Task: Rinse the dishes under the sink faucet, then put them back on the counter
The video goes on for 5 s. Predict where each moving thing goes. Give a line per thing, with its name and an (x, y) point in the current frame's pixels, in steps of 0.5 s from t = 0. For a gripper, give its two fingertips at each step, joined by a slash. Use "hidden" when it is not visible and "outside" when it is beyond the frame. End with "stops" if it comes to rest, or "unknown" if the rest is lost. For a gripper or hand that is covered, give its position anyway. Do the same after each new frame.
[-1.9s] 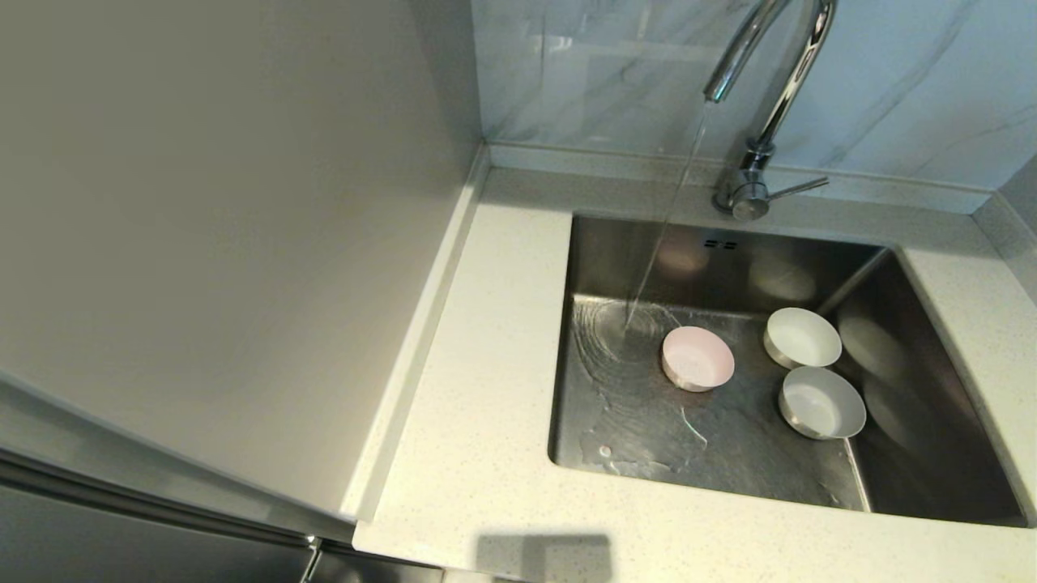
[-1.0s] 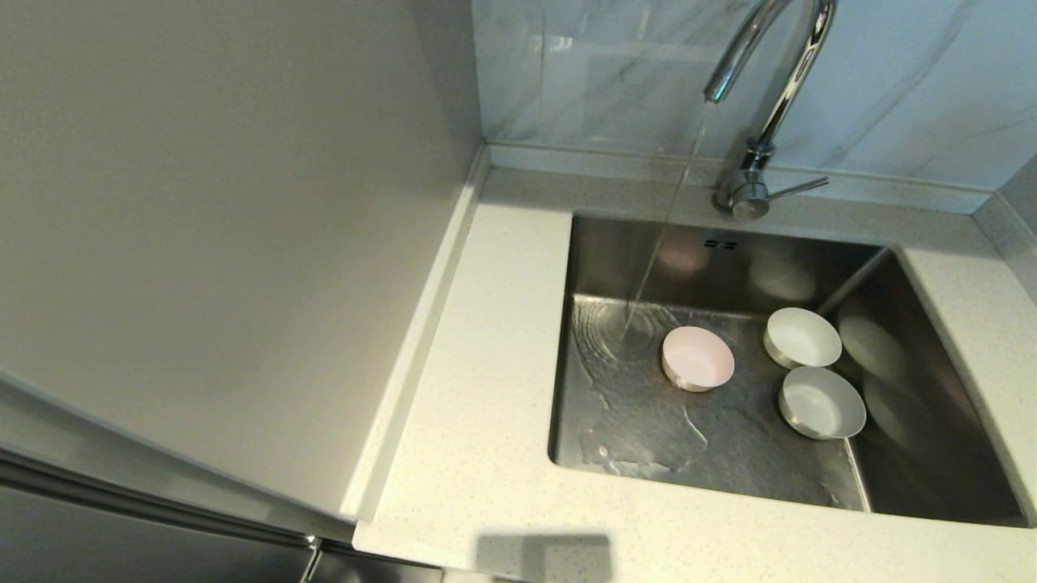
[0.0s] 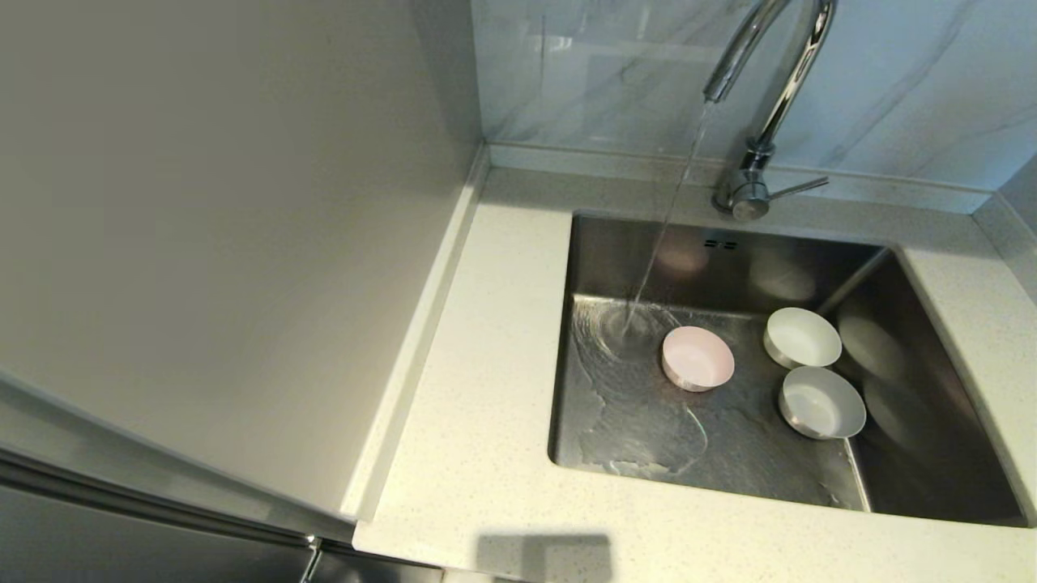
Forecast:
chrome faucet lever: (797, 189) (797, 189) (797, 189) (797, 189) (797, 189) (798, 189) (793, 178) (789, 170) stops
robot's right gripper: outside (973, 399)/(975, 399) (853, 243)/(855, 244) (828, 213)/(829, 213) (828, 204)/(829, 204) (819, 196)/(820, 197) (802, 176)/(804, 176) (795, 167)/(796, 167) (818, 203)/(820, 203) (842, 270)/(844, 270) (823, 287)/(832, 285)

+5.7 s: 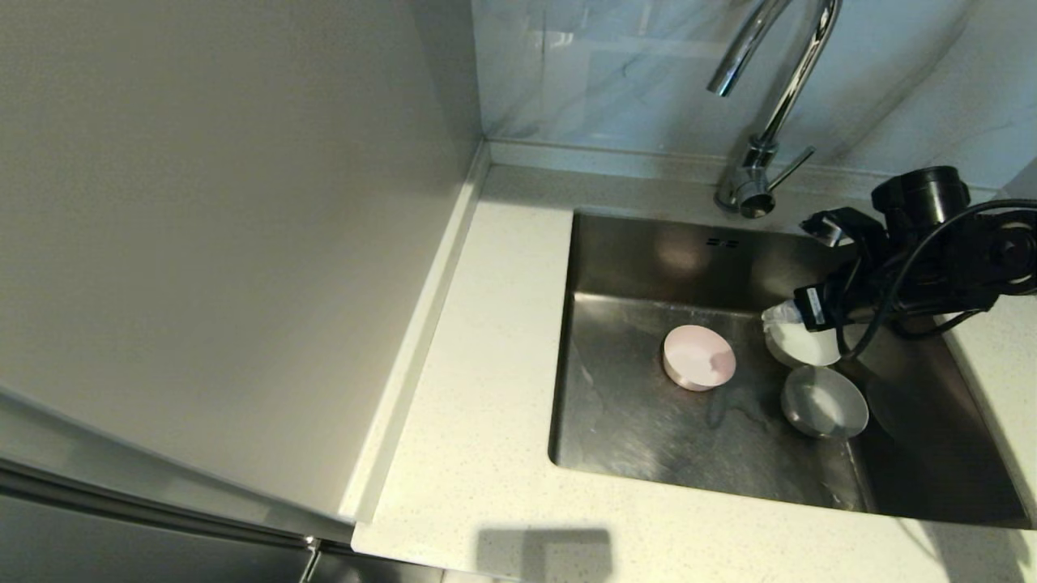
pink bowl: (698, 358) (698, 358) (698, 358) (698, 358) (698, 358) (697, 355) (710, 342) (753, 321) (848, 261) (917, 219) (945, 218)
robot's right gripper: (767, 315)/(814, 304) (715, 338)/(763, 321) (714, 352)/(765, 335) (702, 357)/(752, 340) (696, 360)/(743, 344) (716, 346)/(723, 344) (732, 334)/(733, 334) (784, 316)/(786, 315) (889, 268)/(891, 268) (978, 192)/(980, 192) (1001, 216)/(1003, 216)

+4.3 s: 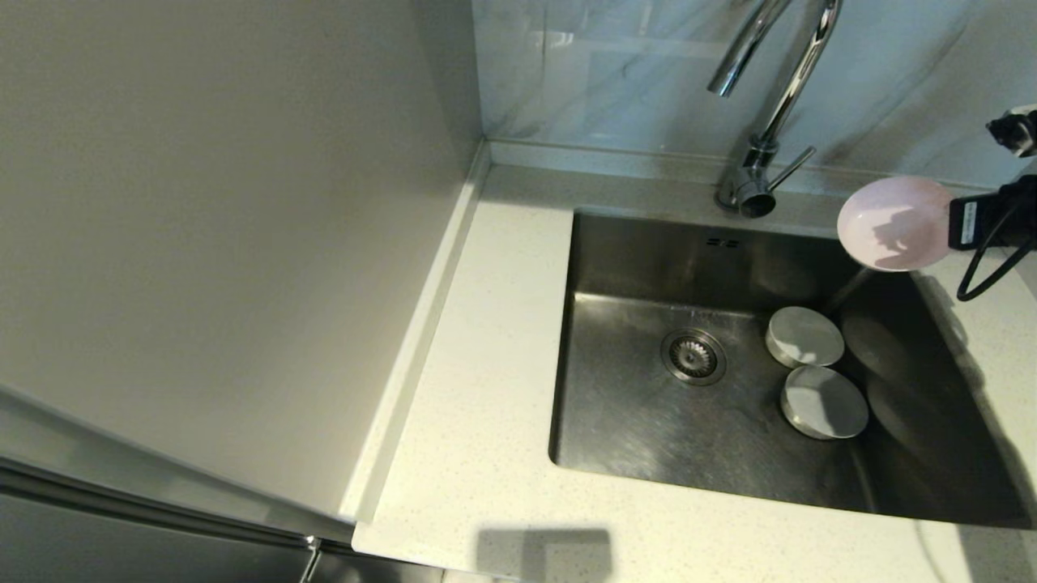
pink bowl: (896, 223) (942, 213) (946, 226) (948, 240) stops
robot's right gripper: (950, 214)/(952, 213) (995, 200)/(997, 200) (1003, 228)/(1005, 227) (978, 225)/(1028, 220) (955, 198)/(1029, 187) (844, 263)/(909, 244) (785, 335)/(844, 310) (748, 334)/(802, 309) (754, 333)/(805, 310) (756, 336)/(799, 317) (778, 327)/(780, 327)

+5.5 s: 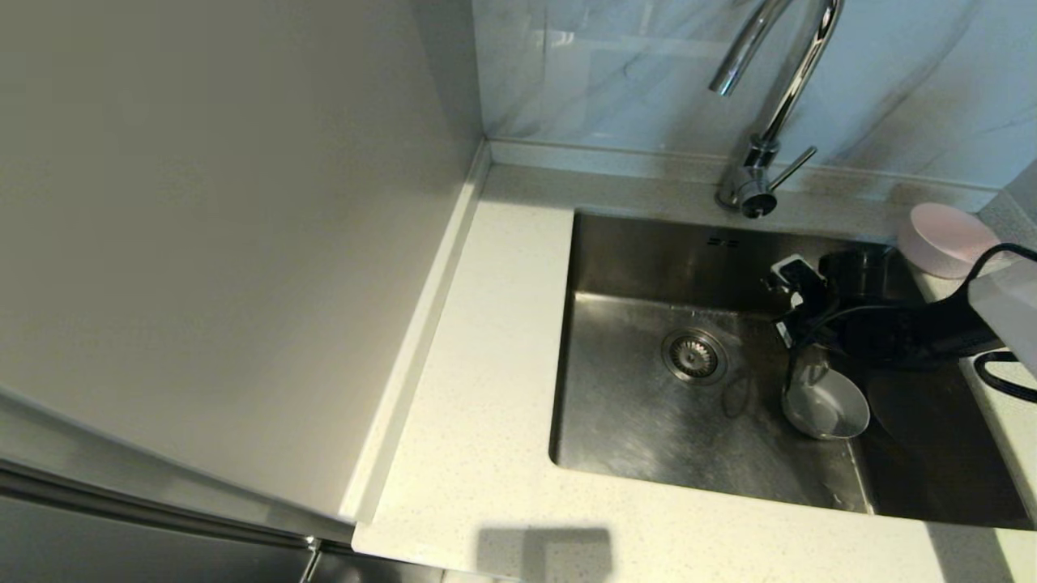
pink bowl: (948, 240) (948, 240) (948, 240) (948, 239) (943, 232) (933, 215) stops
white bowl: (822, 324) (865, 323) (933, 306) (989, 292) (993, 283) (987, 269) (992, 272) stops
robot's right gripper: (795, 314)/(796, 314) (828, 325)/(830, 325) (886, 301)/(888, 300) (939, 287)/(941, 286) (948, 285)/(950, 285) (942, 275)/(944, 274) (934, 272)/(966, 264) (938, 258)/(1005, 241) (916, 269)/(995, 252) (812, 315)/(889, 301) (785, 337)/(860, 324)

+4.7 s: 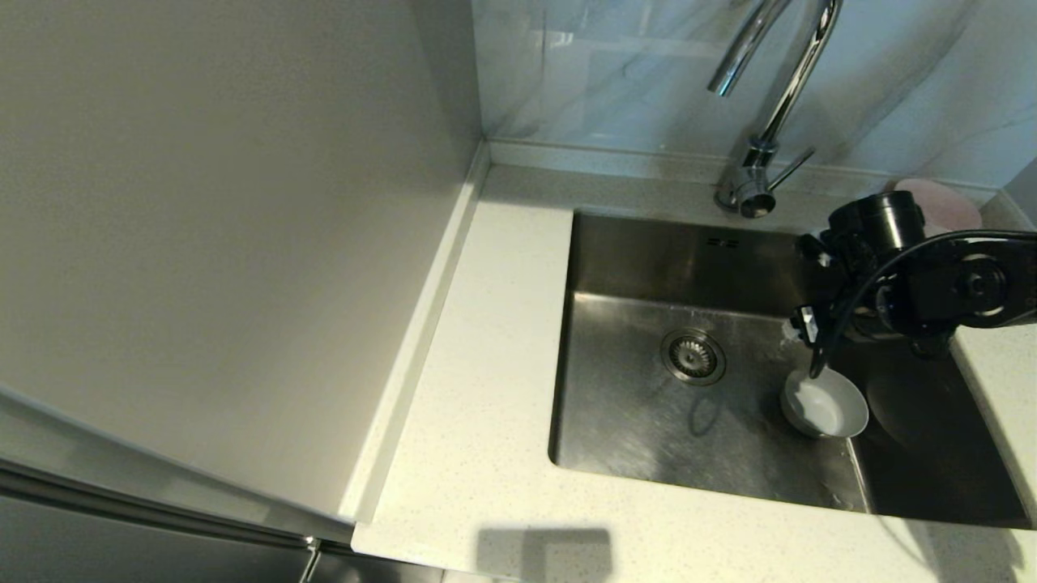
gray bowl: (823, 403) (823, 403) (823, 403) (824, 403) (835, 400) (846, 397) (858, 394) (873, 393) (911, 384) (969, 369) (1028, 353)
robot's right gripper: (792, 328)/(868, 314) (787, 367)/(862, 355) (774, 403)/(845, 391) (771, 398)/(837, 390) (781, 402)/(829, 395) (805, 400)/(807, 400) (822, 396)/(824, 396) (809, 408)/(811, 407) (880, 359)/(882, 359) (1003, 356)/(1006, 356) (1013, 359)/(1016, 359)

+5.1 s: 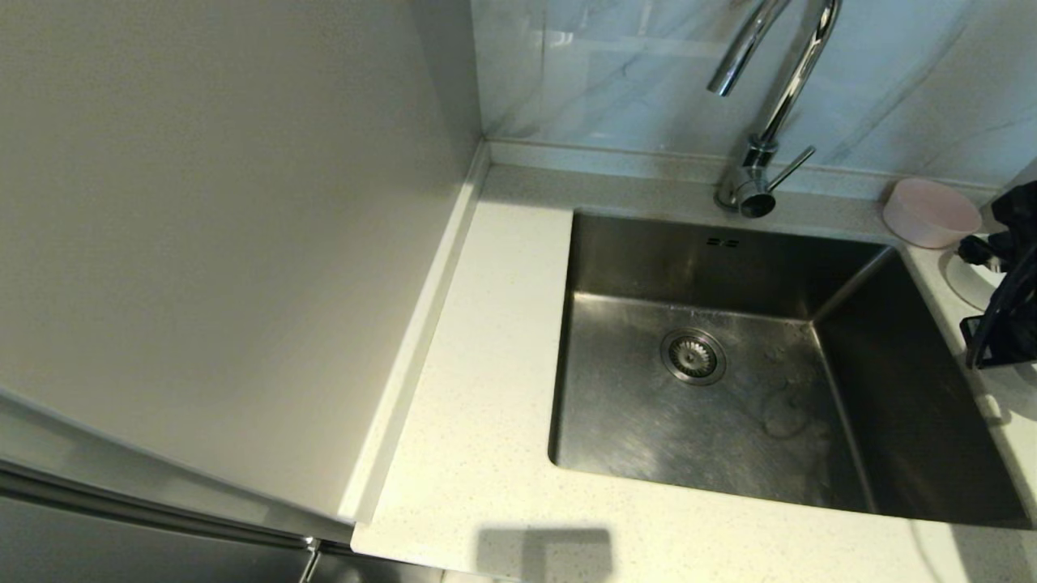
robot's right gripper: (1011, 356)/(1014, 356) (979, 347)/(1034, 343) (982, 314)/outside (976, 270)/outside (1035, 258)/outside outside outside outside outside stops

